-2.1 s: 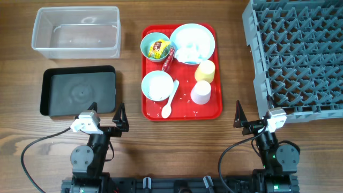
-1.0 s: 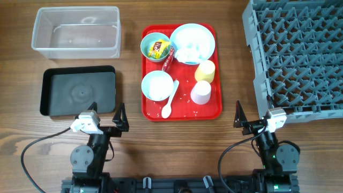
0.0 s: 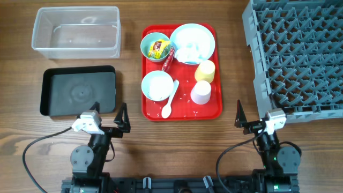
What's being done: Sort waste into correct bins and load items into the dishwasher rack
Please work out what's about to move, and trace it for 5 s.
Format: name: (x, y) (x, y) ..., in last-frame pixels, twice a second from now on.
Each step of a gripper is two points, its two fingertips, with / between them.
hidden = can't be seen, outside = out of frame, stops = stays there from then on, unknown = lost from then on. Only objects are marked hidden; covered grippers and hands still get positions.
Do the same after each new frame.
robot's left gripper: (99, 102)/(124, 103) (99, 88)/(127, 92) (104, 71)/(131, 68) (133, 45)/(157, 45) (142, 40)/(163, 43) (154, 45)/(169, 50) (161, 45)/(161, 46) (158, 26)/(160, 26) (148, 44)/(162, 45) (156, 48)/(156, 48) (150, 45)/(161, 45)
robot's right gripper: (239, 100)/(269, 94) (246, 87)/(280, 78) (233, 59)/(262, 49) (223, 56)/(246, 48) (224, 61)/(246, 59) (223, 62)/(245, 61) (223, 62)/(246, 61) (224, 62)/(246, 61) stops

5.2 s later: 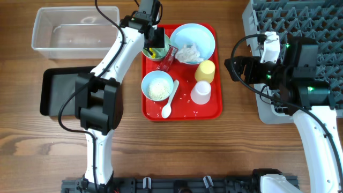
yellow candy wrapper: (156, 50) (156, 50) (156, 50) (123, 30) (80, 46) (64, 43) (57, 42) stops
red wrapper: (168, 58) (168, 58) (168, 58) (168, 58) (168, 58) (168, 58) (168, 58) (167, 59) (164, 54) (145, 43) (80, 30)
robot's left gripper: (148, 41)/(161, 41) (146, 41)/(160, 40) (154, 44)/(154, 44) (125, 16)/(125, 16) (70, 25)/(95, 14) (137, 33)/(162, 36) (160, 52)/(176, 56) (166, 53)/(172, 55) (169, 53)/(169, 53) (155, 27)/(155, 27) (66, 19)/(86, 8)

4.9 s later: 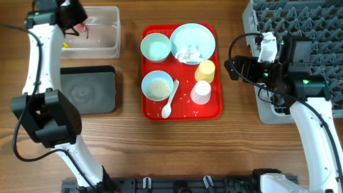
red wrapper: (82, 28) (74, 36) (66, 43) stops
crumpled white napkin: (189, 54) (189, 54) (189, 54) (189, 54) (189, 54) (165, 30) (124, 28) (98, 43) stops
robot's left gripper: (76, 15)/(83, 12) (116, 18)/(139, 13) (176, 42)/(197, 49) (183, 48)/(192, 51) (192, 57)/(192, 57) (169, 24)/(169, 24) (93, 19)/(95, 19) (90, 30)/(115, 24) (156, 65)/(178, 69) (172, 90)/(182, 93) (173, 88)/(173, 88)

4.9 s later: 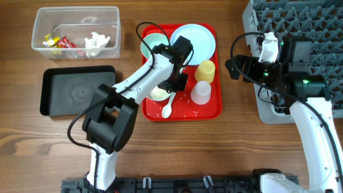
light blue bowl: (158, 85) (150, 80) (128, 74) (96, 77) (88, 74) (91, 78) (99, 85) (100, 81) (95, 76) (95, 72) (95, 72)
white rice: (159, 88) (150, 84) (128, 77) (94, 78) (85, 77) (86, 83) (94, 92) (94, 94) stops
robot's left gripper: (174, 89)/(175, 89) (171, 84)/(171, 84) (141, 69)/(141, 69) (101, 65)/(101, 65) (91, 59)/(91, 59) (89, 71)/(89, 71) (97, 78)/(97, 78) (93, 74)/(93, 74) (87, 70)/(87, 70) (85, 67)/(85, 67) (85, 67)/(85, 67)

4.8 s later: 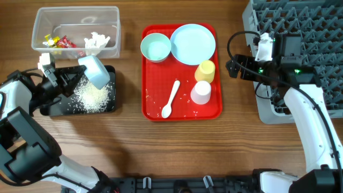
light blue bowl: (95, 72) (95, 72) (107, 73) (150, 76) (153, 76) (157, 76) (159, 77) (162, 79) (199, 36) hidden hidden
robot's left gripper: (85, 67)/(85, 67) (85, 68)/(85, 68) (96, 67)/(96, 67) (160, 79)/(160, 79) (152, 70)/(175, 80) (96, 59)/(123, 51) (87, 71)/(113, 61) (90, 74)/(115, 65) stops
robot's right gripper: (227, 65)/(250, 69) (227, 65)/(250, 69) (227, 65)/(250, 69) (227, 65)/(250, 69) (227, 64)/(250, 68) (195, 50)/(220, 49) (168, 73)/(186, 68) (175, 75)/(175, 75) (205, 20)/(205, 20) outside outside

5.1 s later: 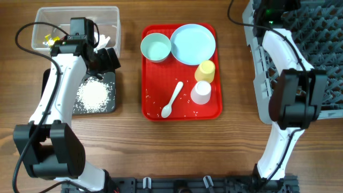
light blue bowl: hidden (286, 6) (285, 6) (285, 5) (286, 3) (282, 3) (281, 4) (279, 5) (284, 6) (288, 7) (286, 11)
robot's right gripper: outside outside (296, 1)/(297, 0) (288, 11)/(299, 7) (266, 17)/(278, 12) outside/(316, 1) (291, 6)/(298, 12) (291, 15)/(291, 15) (302, 5)/(303, 5) outside (292, 5)/(292, 5)

